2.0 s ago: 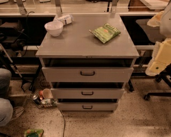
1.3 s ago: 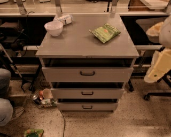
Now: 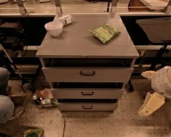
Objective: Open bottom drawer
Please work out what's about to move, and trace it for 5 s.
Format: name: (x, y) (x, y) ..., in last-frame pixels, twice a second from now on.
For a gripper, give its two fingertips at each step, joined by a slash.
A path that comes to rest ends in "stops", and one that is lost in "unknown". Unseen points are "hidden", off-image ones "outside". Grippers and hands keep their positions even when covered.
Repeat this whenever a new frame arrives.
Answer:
robot gripper with yellow fingers: (142, 74)/(141, 115) (133, 82)/(135, 119) (125, 92)/(129, 123) (124, 95)/(129, 125) (124, 98)/(128, 128) (122, 103)/(125, 131) (120, 108)/(122, 133) (116, 107)/(119, 131) (112, 106)/(116, 130) (108, 106)/(112, 128) (105, 105)/(109, 126)

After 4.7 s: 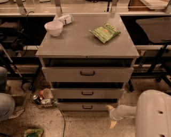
robot gripper with yellow fingers: (107, 106)/(111, 128) (104, 104)/(108, 125) (103, 101)/(106, 122) (102, 100)/(104, 119) (101, 101)/(102, 117) (101, 101)/(102, 114) (101, 102)/(101, 112) stops

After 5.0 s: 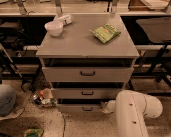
gray bottom drawer with black handle: (87, 106) (87, 106) (87, 106) (87, 107) (87, 107) (87, 107) (87, 107) (87, 107) (87, 109) (87, 110) (87, 111)
robot gripper with yellow fingers: (101, 102)/(101, 111) (101, 102)/(101, 111) (101, 102)/(101, 111) (101, 103)/(101, 113) (101, 103)/(102, 114) (102, 103)/(102, 115) (102, 103)/(103, 115) (103, 104)/(103, 116) (104, 106)/(104, 117) (104, 109)/(104, 118) (105, 111)/(104, 120)

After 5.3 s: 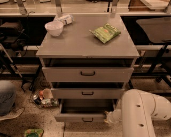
gray bottom drawer with black handle: (87, 112) (87, 112) (87, 113) (87, 113) (87, 113) (87, 115) (87, 116) stops
robot gripper with yellow fingers: (105, 112)/(105, 121) (105, 112)/(105, 121) (105, 113)/(105, 122) (106, 114)/(105, 123) (106, 115)/(105, 123) (107, 118)/(106, 127) (107, 120)/(106, 129) (107, 121)/(106, 130) (107, 121)/(106, 130) (107, 121)/(105, 131) (107, 121)/(105, 136)

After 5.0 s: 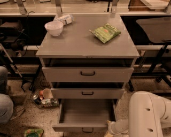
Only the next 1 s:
robot gripper with yellow fingers: (107, 121)/(105, 136) (108, 118)/(107, 136) (110, 116)/(109, 136)

